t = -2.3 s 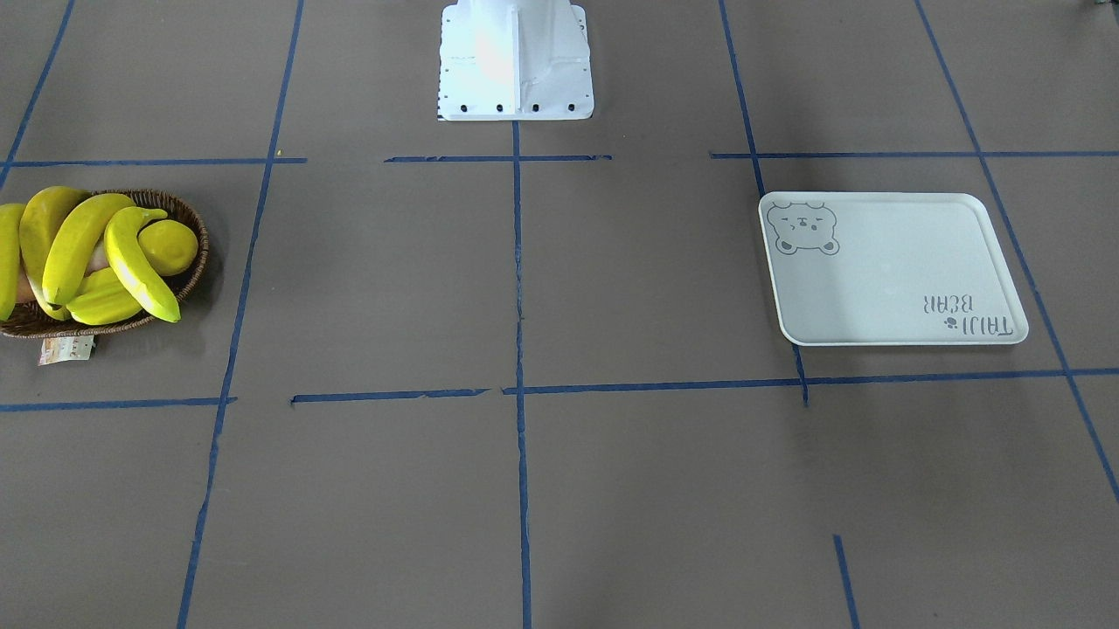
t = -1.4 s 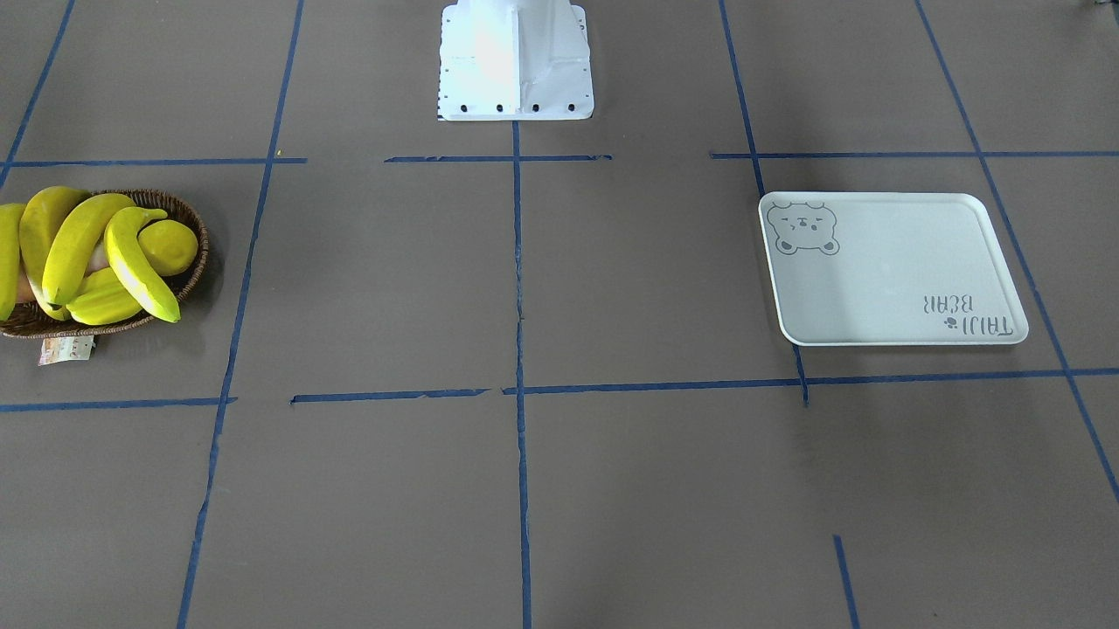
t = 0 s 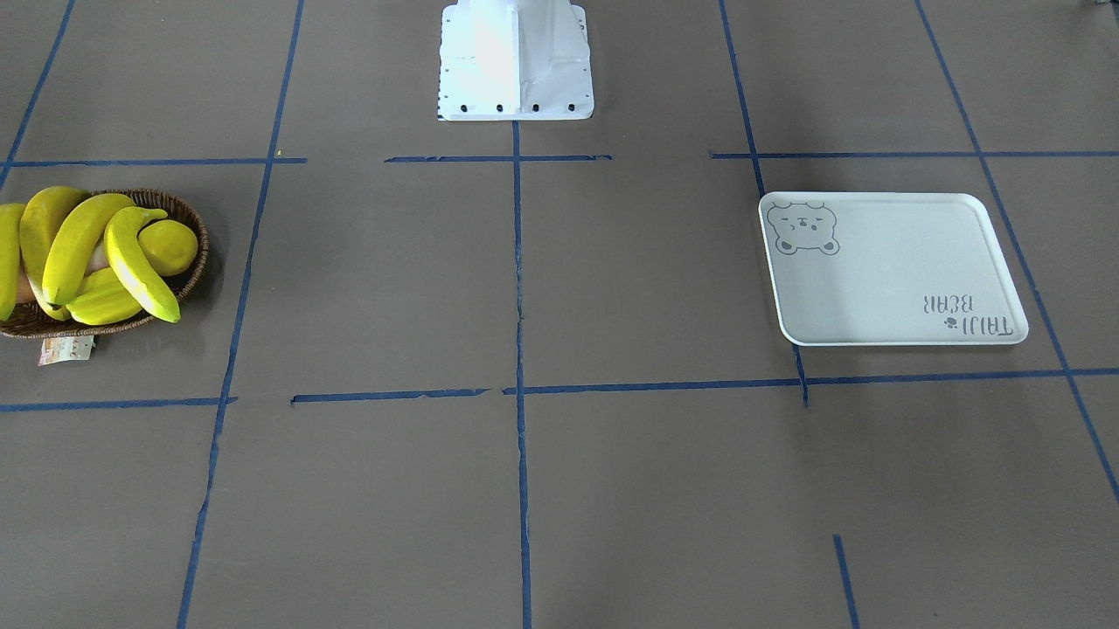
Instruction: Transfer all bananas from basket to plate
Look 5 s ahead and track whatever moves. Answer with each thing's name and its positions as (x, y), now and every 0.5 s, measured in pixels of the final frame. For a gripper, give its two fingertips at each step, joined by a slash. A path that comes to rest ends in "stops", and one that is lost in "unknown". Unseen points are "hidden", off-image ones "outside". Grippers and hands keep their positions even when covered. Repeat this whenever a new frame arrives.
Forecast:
short yellow banana: (5, 259) (5, 259) (5, 259) (5, 259) (5, 259) (5, 259) (5, 259) (4, 247) (4, 230) (5, 199) (5, 180)
robot's right gripper: outside outside outside outside (17, 213)/outside (28, 219)/outside (30, 222)/outside (34, 222)/outside (27, 225)/(1, 229) (15, 205)/outside outside

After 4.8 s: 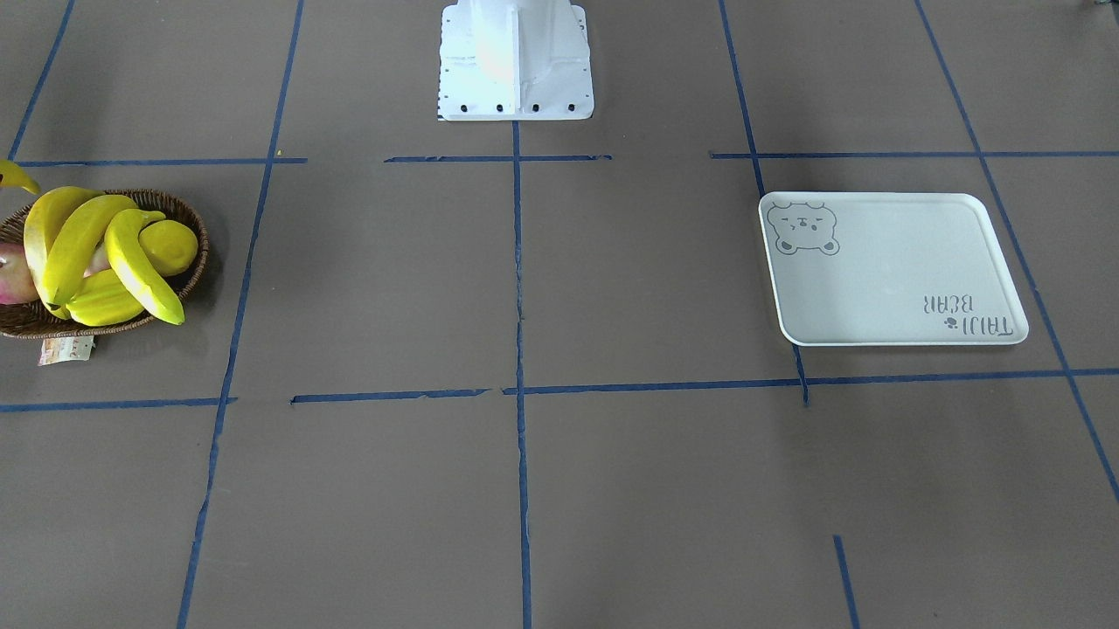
short yellow banana: (5, 180) hidden hidden (38, 197) (232, 197) (425, 196) (475, 179) (511, 160) (517, 156) stops
robot's left gripper: outside outside outside outside outside (1034, 288)/(982, 277) (849, 292)/(804, 281) (691, 249)/(646, 236) (587, 182)/(540, 155) (550, 166)/(501, 133) (540, 163)/(496, 133)
robot's right gripper: (9, 169)/outside outside outside (6, 194)/outside (304, 189)/(271, 202) (451, 166)/(420, 179) (511, 143)/(482, 157) (535, 126)/(506, 141) (540, 121)/(510, 137) stops

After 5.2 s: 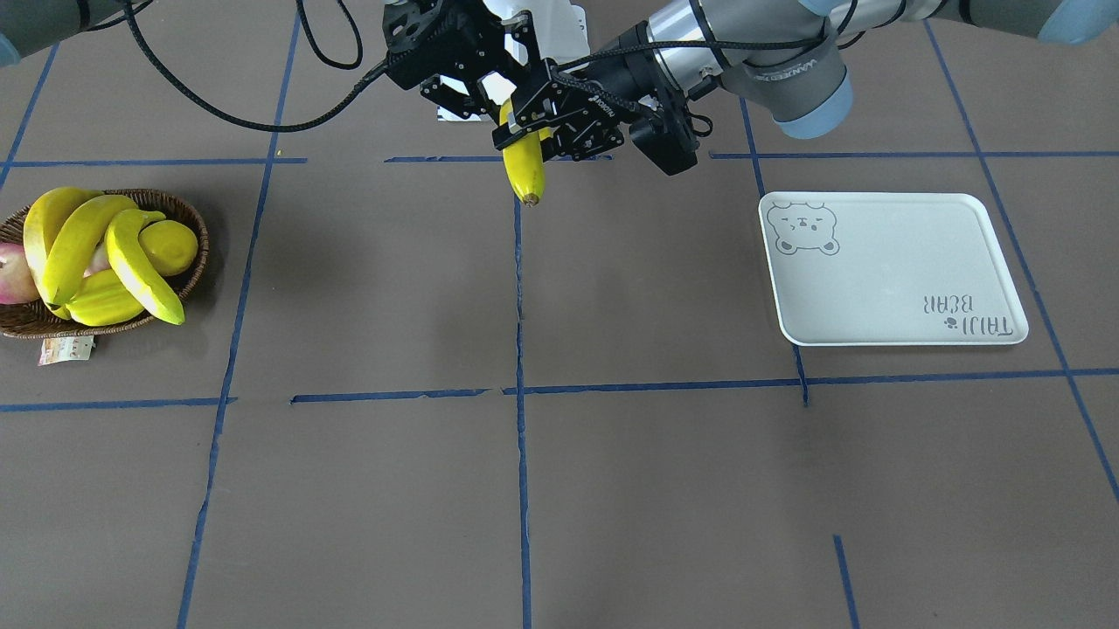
short yellow banana: (523, 152) (559, 177) (595, 203) (631, 228) (746, 235) (871, 239) (931, 248) (957, 258) (956, 267) stops
robot's left gripper: (535, 162)/(494, 135) (527, 163)/(505, 149) (536, 174)/(515, 162) (621, 234)/(598, 228) (754, 250)/(728, 249) (875, 249)/(851, 255) (949, 264)/(927, 274) (972, 268)/(949, 279) (984, 263)/(946, 281) (997, 260)/(944, 282) (983, 252)/(927, 270)
robot's right gripper: (544, 115)/(514, 131) (549, 104)/(506, 129) (552, 75)/(487, 115) (508, 70)/(443, 111) (438, 114)/(371, 146) (410, 135)/(343, 162) (403, 142)/(336, 166) (403, 142)/(336, 166) (401, 140)/(335, 165) (360, 143)/(294, 166) (217, 171)/(147, 183)

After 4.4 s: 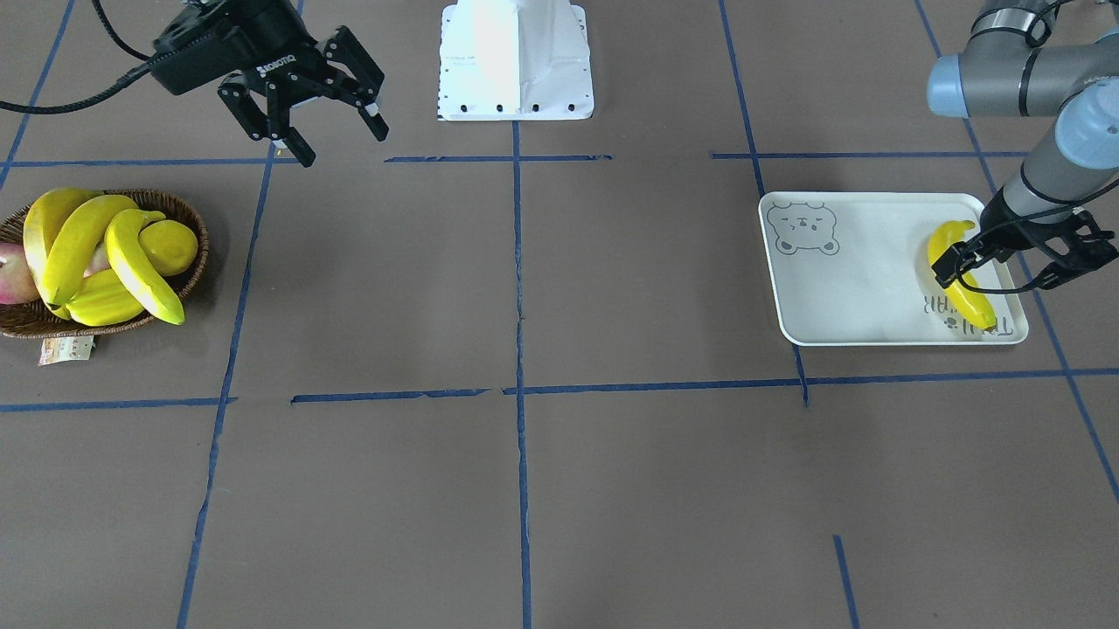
long yellow banana: (138, 266) (138, 266) (138, 266) (138, 266) (138, 265) (139, 264) (140, 262) (142, 260) (153, 257) (165, 252) (218, 237)
robot's left gripper: (996, 259)/(943, 282) (988, 254)/(933, 274) (968, 253)/(912, 269) (962, 254)/(907, 270) (962, 254)/(907, 270) (962, 254)/(907, 270) (962, 254)/(907, 270) (962, 255)/(907, 271) (961, 254)/(906, 270) (939, 263)/(882, 275) (821, 263)/(764, 269)
robot's right gripper: (383, 140)/(317, 164) (247, 165)/(179, 178) (177, 195)/(104, 208) (181, 228)/(113, 243) (172, 240)/(106, 255) (166, 247)/(100, 260) (165, 252)/(108, 263) (169, 252)/(129, 261) (159, 247)/(133, 253) (151, 241)/(125, 249) (257, 242)/(229, 250)

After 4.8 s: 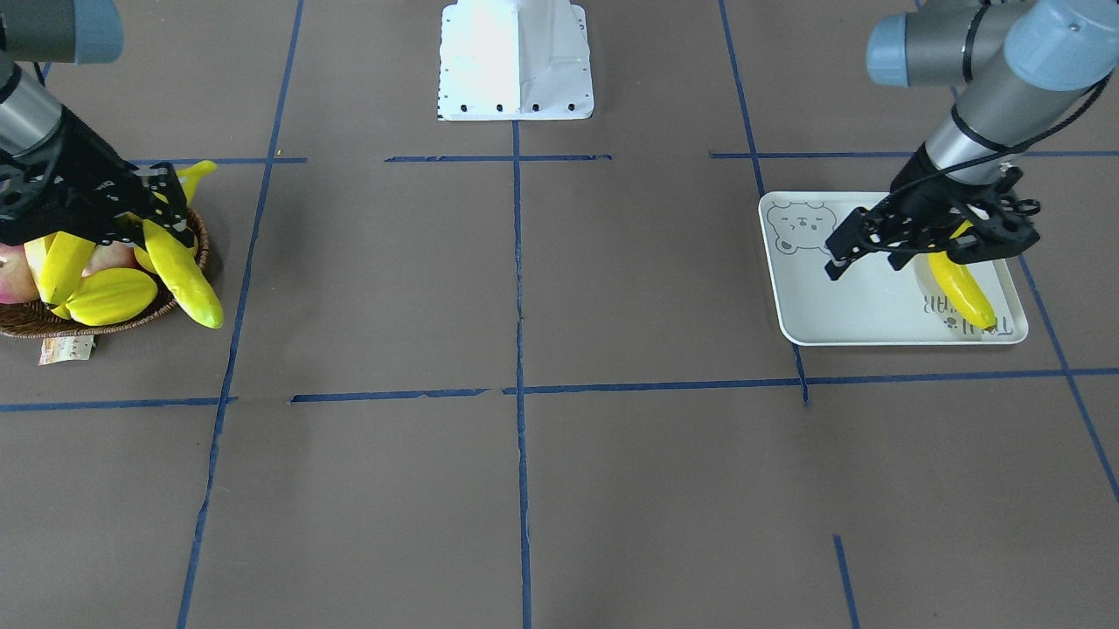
long yellow banana: (173, 250) (292, 216) (411, 183) (480, 160) (491, 150) (501, 141) (503, 139) (506, 137) (533, 146) (572, 161) (612, 175)
robot's left gripper: (872, 266)/(814, 274) (759, 255)/(704, 259) (683, 242)/(635, 241) (623, 206)/(577, 192) (556, 176)/(511, 155) (539, 176)/(495, 156) (529, 177)/(489, 160) (515, 177)/(494, 168) (517, 174)/(496, 165) (523, 182)/(502, 173) (603, 217)/(583, 212)
robot's right gripper: (205, 244)/(179, 253) (340, 226)/(311, 232) (455, 182)/(426, 187) (498, 154)/(470, 160) (509, 147)/(481, 154) (514, 141)/(486, 148) (519, 137)/(491, 144) (520, 136)/(492, 143) (531, 123)/(481, 137) (538, 98)/(466, 121) (507, 86)/(435, 110)

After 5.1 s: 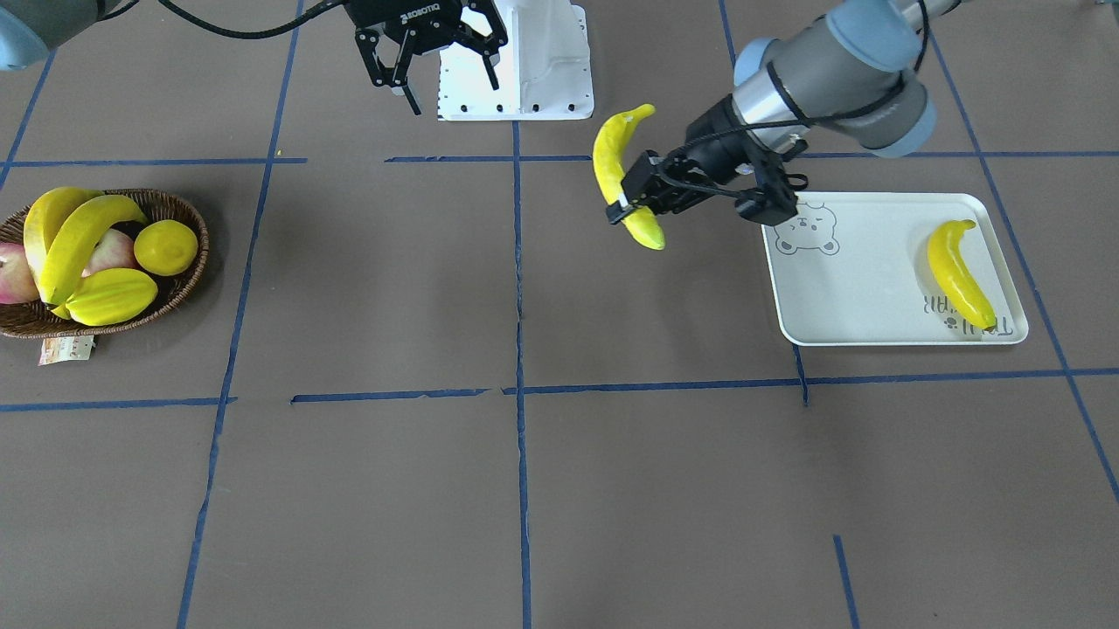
long yellow banana: (619, 178) (727, 194) (835, 210) (923, 226) (913, 238) (902, 250) stops
robot's left gripper: (630, 222)/(611, 218) (823, 237)/(809, 235) (914, 258)/(902, 256) (932, 262)/(920, 259) (932, 278)/(920, 276) (941, 278)/(920, 274) (961, 277)/(934, 271) (980, 285)/(957, 278) (957, 327)/(934, 325) (880, 332)/(856, 332) (823, 324)/(793, 324)
robot's right gripper: (498, 89)/(426, 112) (457, 120)/(384, 138) (440, 135)/(366, 151) (436, 140)/(362, 155) (436, 141)/(362, 156) (436, 141)/(362, 156) (429, 145)/(355, 159) (366, 172)/(290, 183) (271, 185)/(198, 200) (169, 195)/(98, 192) (136, 213)/(67, 200)

